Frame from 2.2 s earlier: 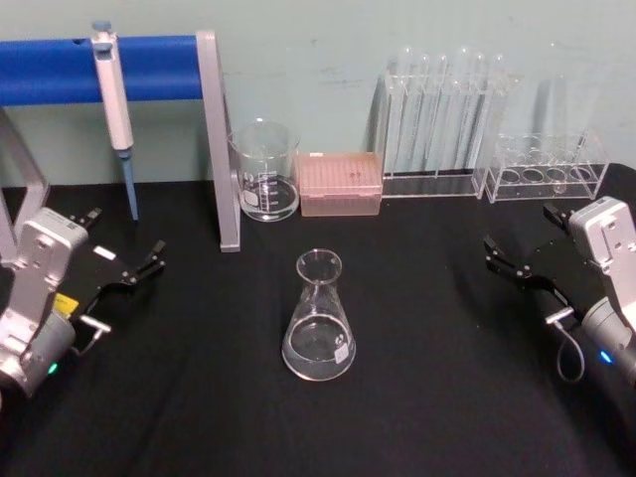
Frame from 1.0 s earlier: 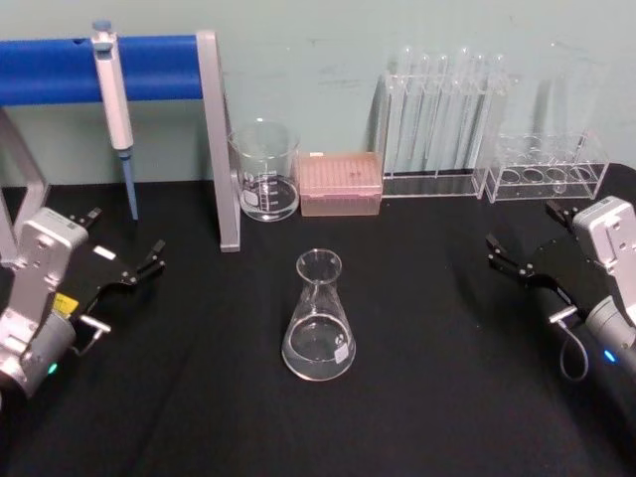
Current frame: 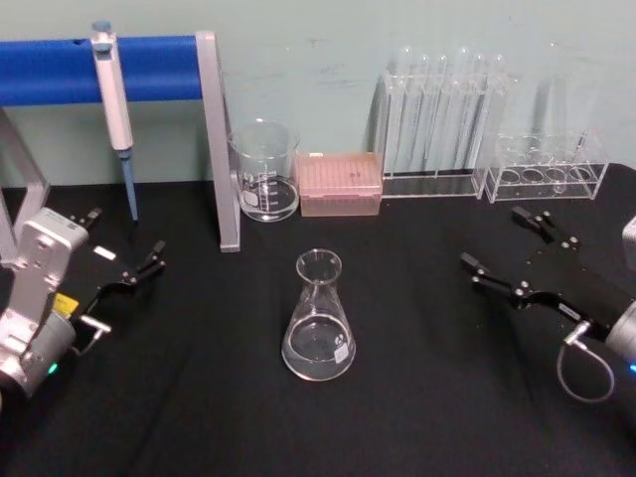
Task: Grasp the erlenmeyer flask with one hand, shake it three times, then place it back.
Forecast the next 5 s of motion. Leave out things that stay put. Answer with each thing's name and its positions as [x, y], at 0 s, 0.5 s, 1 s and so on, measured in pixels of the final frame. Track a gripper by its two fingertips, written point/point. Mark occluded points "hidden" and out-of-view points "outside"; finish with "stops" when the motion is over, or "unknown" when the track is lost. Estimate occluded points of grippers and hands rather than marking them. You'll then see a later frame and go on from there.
robot's right gripper: [468, 260]/[516, 215] [421, 284]/[460, 232] [384, 310]/[415, 253] [351, 319]/[379, 262] [326, 312]/[352, 256] [307, 306]/[334, 252] [301, 301]/[327, 249] stops

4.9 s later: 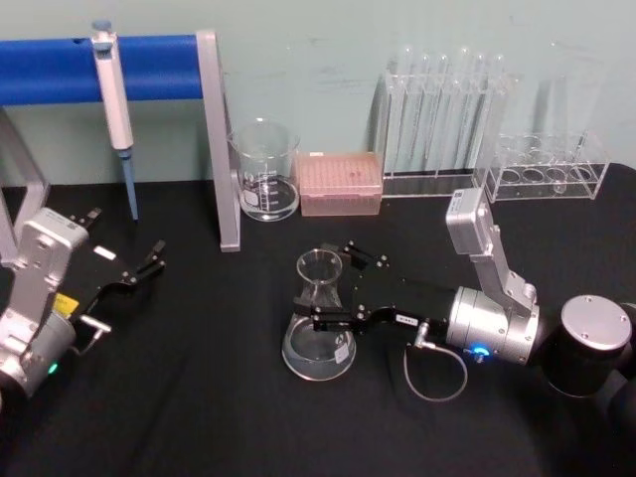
glass erlenmeyer flask: [319, 319] [319, 319] [320, 317] [328, 290] [336, 263] [344, 236] [365, 211] [387, 186] [326, 209] [303, 218] [379, 197]
robot's right gripper: [300, 303]/[327, 252] [300, 301]/[325, 253] [306, 289]/[319, 264] [307, 288]/[319, 265] [309, 277]/[322, 254] [339, 199]/[358, 180] [378, 148]/[403, 132] [382, 149]/[407, 133] [304, 179]/[326, 158] [284, 185]/[306, 164] [384, 155]/[411, 139]

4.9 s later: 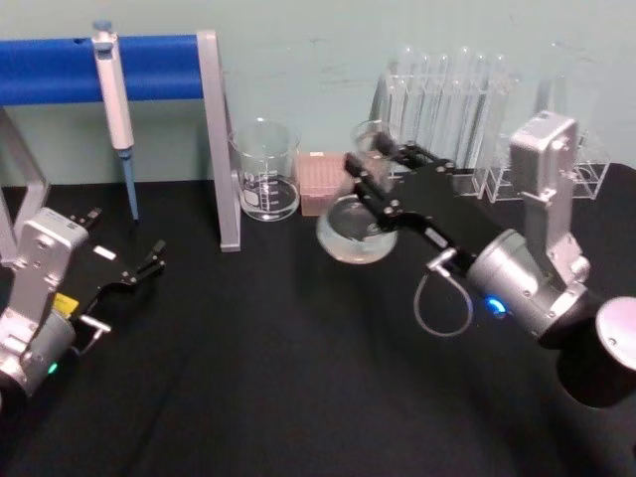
glass erlenmeyer flask: [361, 197] [450, 196] [389, 209] [316, 232] [307, 233] [397, 204] [388, 207] [379, 211] [341, 223] [332, 227] [325, 233]
robot's right gripper: [362, 159]/[388, 142] [451, 158]/[480, 146] [401, 168]/[427, 153] [307, 197]/[328, 176] [299, 199]/[320, 177] [397, 166]/[423, 151] [474, 160]/[503, 149] [407, 168]/[432, 154] [331, 187]/[353, 169] [319, 193]/[341, 174] [315, 197]/[336, 178]

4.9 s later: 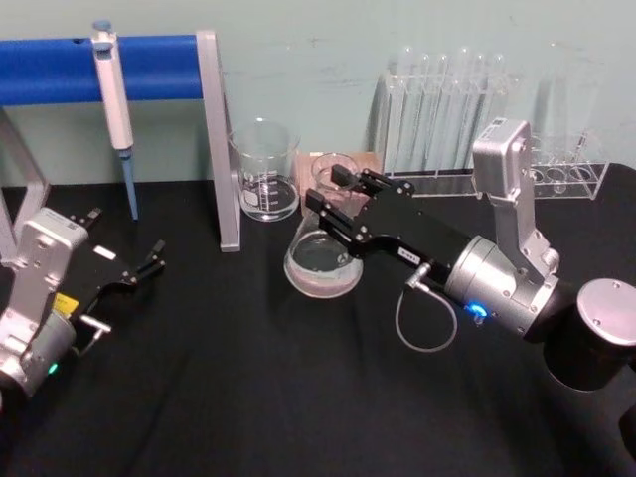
glass erlenmeyer flask: [326, 230] [323, 245] [328, 262] [333, 278] [336, 292] [336, 300] [336, 304] [336, 308] stops
robot's right gripper: [316, 195]/[337, 176] [313, 211]/[333, 191] [315, 230]/[334, 209] [321, 248]/[338, 227] [322, 259]/[339, 238] [322, 270]/[339, 250] [321, 276]/[337, 255] [320, 281]/[336, 260] [320, 283]/[336, 262] [320, 283]/[336, 263] [317, 289]/[338, 262]

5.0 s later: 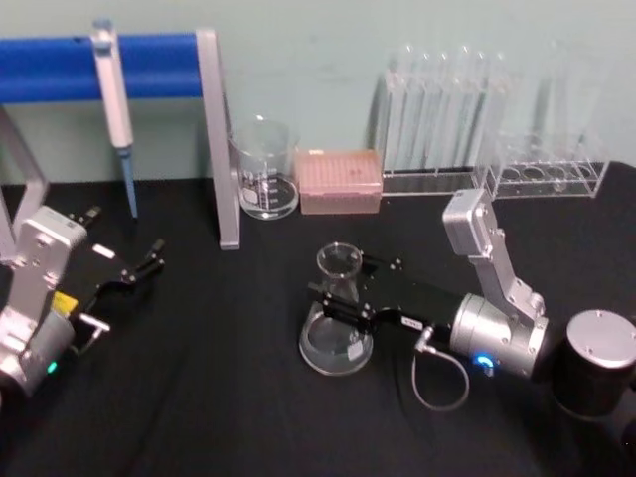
robot's right gripper: [317, 289]/[338, 262] [311, 298]/[346, 253] [311, 297]/[346, 251] [318, 307]/[352, 260] [351, 324]/[384, 276] [424, 249]/[470, 213] [442, 165]/[502, 138] [422, 206]/[479, 182] [415, 248]/[468, 225] [416, 255]/[468, 232] [416, 255]/[468, 231]

